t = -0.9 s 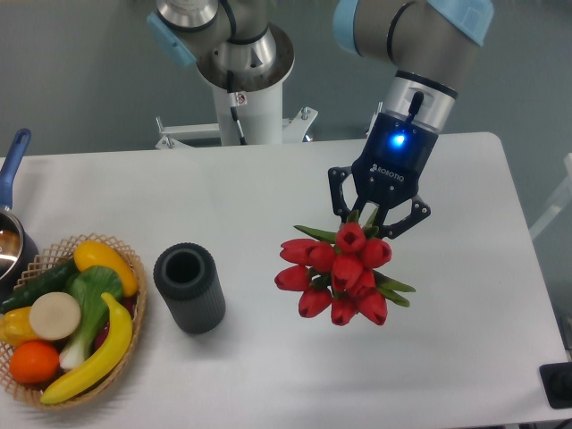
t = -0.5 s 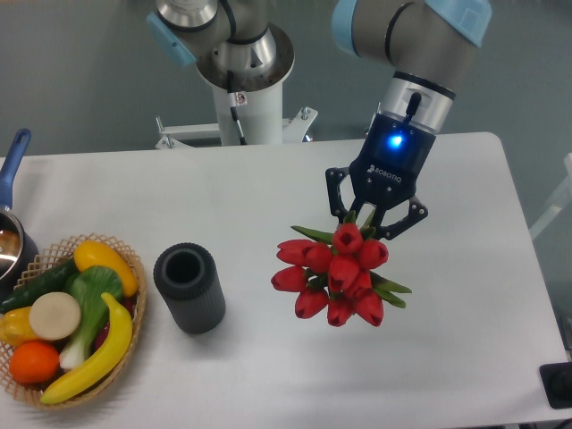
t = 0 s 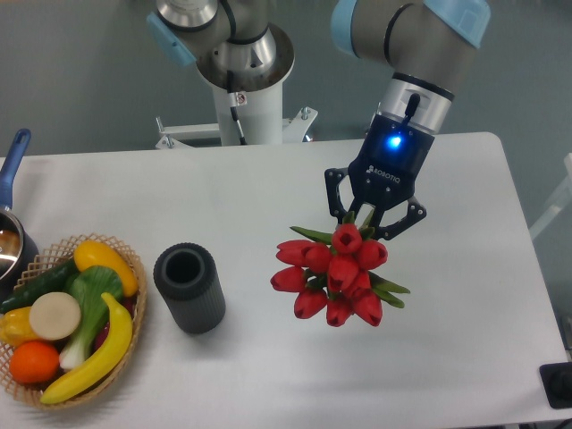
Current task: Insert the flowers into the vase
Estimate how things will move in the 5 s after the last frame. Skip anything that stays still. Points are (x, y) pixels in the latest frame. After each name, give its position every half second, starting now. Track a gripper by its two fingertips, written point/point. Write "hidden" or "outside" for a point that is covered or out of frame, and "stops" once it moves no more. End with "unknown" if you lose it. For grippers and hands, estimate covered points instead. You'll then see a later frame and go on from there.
red tulip bouquet: (338, 272) (306, 269) (264, 261) (194, 231) (154, 202) (136, 188) (135, 190) (136, 198) (148, 217) (156, 231) (163, 240)
gripper: (354, 262)/(337, 254) (348, 263)/(331, 255) (294, 271)/(277, 259) (221, 253)/(207, 238) (170, 240)/(159, 223) (145, 225)/(137, 207) (145, 224)/(136, 206) (143, 231)/(135, 214) (154, 246)/(146, 229) (162, 255)/(154, 239) (170, 260)/(161, 244)

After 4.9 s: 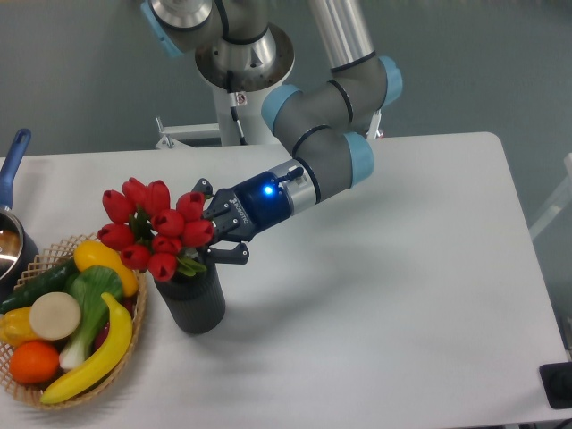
red tulip bouquet: (162, 237) (166, 250) (166, 252) (168, 253) (176, 252) (180, 250) (173, 245) (167, 237) stops
gripper: (168, 257)/(160, 242) (173, 267)/(165, 251) (177, 274)/(168, 257) (180, 276)/(167, 253) (186, 279)/(167, 247) (206, 286)/(177, 240) (205, 278)/(175, 231) (219, 268)/(186, 225) (236, 241)/(200, 204) (307, 225)/(267, 199) (393, 160)/(341, 150)

